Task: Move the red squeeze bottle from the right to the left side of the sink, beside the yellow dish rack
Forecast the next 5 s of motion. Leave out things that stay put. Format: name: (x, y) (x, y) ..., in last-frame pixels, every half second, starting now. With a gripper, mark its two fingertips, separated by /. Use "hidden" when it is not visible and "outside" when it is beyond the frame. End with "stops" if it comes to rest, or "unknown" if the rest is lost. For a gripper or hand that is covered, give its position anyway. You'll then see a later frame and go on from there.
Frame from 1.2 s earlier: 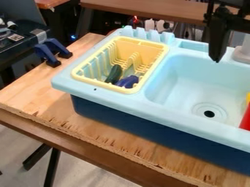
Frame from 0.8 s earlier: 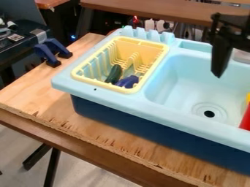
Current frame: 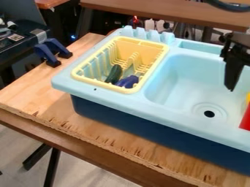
red squeeze bottle: (249, 123) (248, 122) (246, 120) (248, 108) (222, 77) (194, 51) (188, 52) (182, 53) (180, 58) (177, 67) (175, 71)
black robot gripper: (230, 90)/(249, 100) (235, 90)/(249, 99) (249, 98)/(249, 100) (249, 81)/(249, 83) (223, 49)/(227, 50) (195, 23)/(202, 24) (188, 27)/(195, 27) (181, 30)/(187, 31) (178, 36)/(184, 36) (174, 41)/(182, 42) (171, 40)/(193, 43)

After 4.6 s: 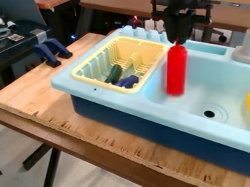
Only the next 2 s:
black robot gripper: (173, 43)/(182, 44) (170, 39)/(195, 43) (171, 28)/(204, 32) (178, 47)/(215, 56) (183, 59)/(222, 71)

